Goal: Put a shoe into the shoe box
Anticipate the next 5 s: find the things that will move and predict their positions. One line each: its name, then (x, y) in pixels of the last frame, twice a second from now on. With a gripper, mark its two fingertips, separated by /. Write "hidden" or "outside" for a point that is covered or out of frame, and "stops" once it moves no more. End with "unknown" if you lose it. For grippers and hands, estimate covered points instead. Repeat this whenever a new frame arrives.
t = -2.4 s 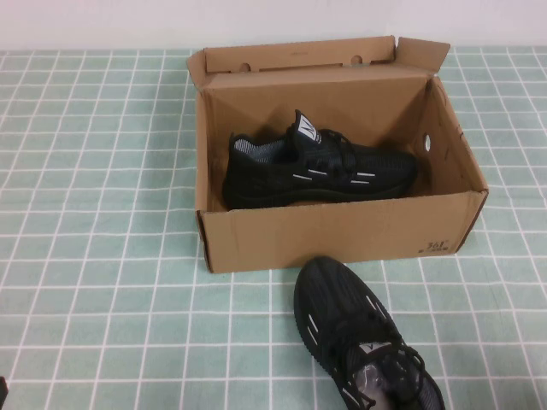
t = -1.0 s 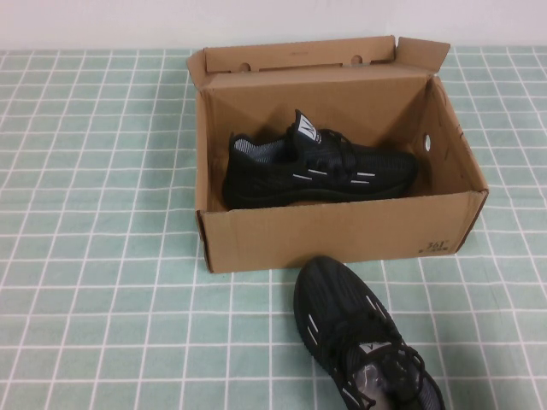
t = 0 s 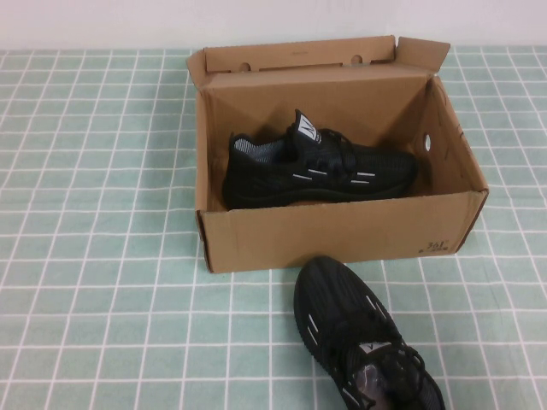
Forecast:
black sneaker with white stripes: (369, 348) (369, 348) (369, 348) (369, 348) (369, 348) (369, 348) (367, 349) (376, 334) (404, 292) (416, 266) (423, 244)
left gripper: outside outside outside (9, 295)/(20, 352) (16, 291)/(24, 351) (22, 291)/(27, 352) (25, 297)/(29, 358) (51, 302)/(55, 351) (110, 300)/(115, 320) (160, 269)/(159, 291) (207, 232)/(200, 261)
right gripper: outside outside outside (423, 307)/(417, 290) (373, 366)/(385, 342) (330, 407)/(365, 382) (331, 408)/(373, 392) (361, 380)/(390, 362) (399, 309)/(414, 274) (429, 280)/(439, 243) (457, 263)/(464, 227)

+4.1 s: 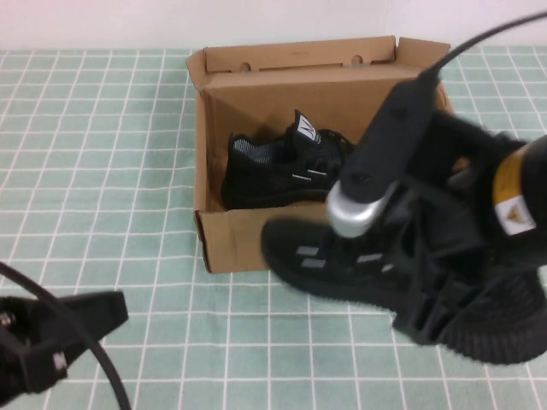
black sneaker with white stripes: (410, 284) (417, 262) (424, 239) (416, 229) (400, 236) (392, 253) (383, 266) (368, 280) (359, 289) (359, 288) (363, 288)
left gripper: (122, 299)/(127, 314) (170, 262)/(167, 285) (217, 224)/(208, 255) (249, 204)/(235, 252) (285, 197)/(261, 254) (301, 199)/(272, 241) (291, 210)/(269, 230) (280, 217)/(261, 228) (274, 222)/(257, 228) (275, 220)/(258, 226) (280, 218)/(262, 225)
right gripper: (406, 295)/(419, 256) (434, 277)/(444, 240) (463, 259)/(469, 224) (462, 247)/(468, 214) (435, 248)/(445, 217) (413, 255)/(425, 227) (414, 277)/(438, 242) (422, 319)/(474, 271) (397, 302)/(442, 260) (353, 247)/(363, 226) (339, 253)/(350, 233)

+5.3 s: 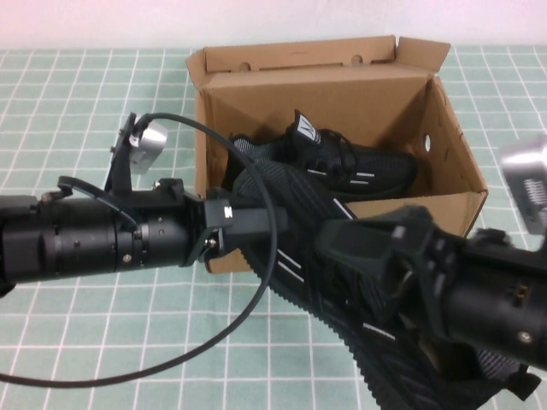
black sneaker with white stripes: (369, 292) (357, 282) (352, 278) (376, 235) (400, 193) (407, 149) (355, 135) (320, 153) (309, 150) (315, 174) (318, 195)
left gripper: (286, 220)/(267, 227) (275, 212)/(258, 224) (297, 198)/(267, 243) (229, 212)/(209, 246) (162, 226)/(152, 248) (87, 252)/(85, 266) (23, 304)/(23, 323) (21, 318)/(21, 335) (20, 317)/(20, 334) (17, 313)/(18, 329) (15, 309)/(16, 324)
right gripper: (316, 246)/(329, 226) (299, 256)/(320, 235) (295, 261)/(316, 243) (324, 232)/(340, 211) (353, 203)/(364, 179) (364, 167)/(372, 142) (318, 141)/(326, 120) (296, 151)/(305, 133) (290, 147)/(299, 130) (293, 173)/(301, 155) (295, 198)/(301, 180)

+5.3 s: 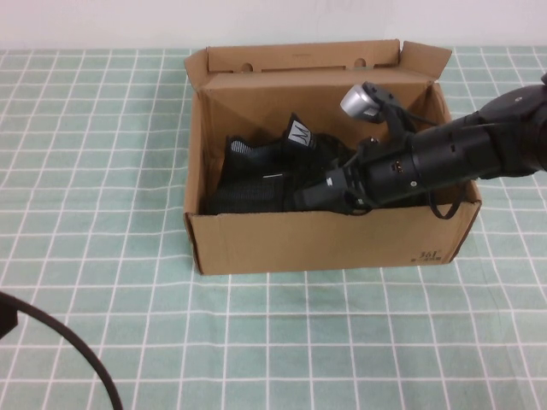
right gripper: (294, 201)/(301, 181) (328, 181)/(337, 163) (414, 131)/(415, 114) outside outside outside outside outside outside outside outside

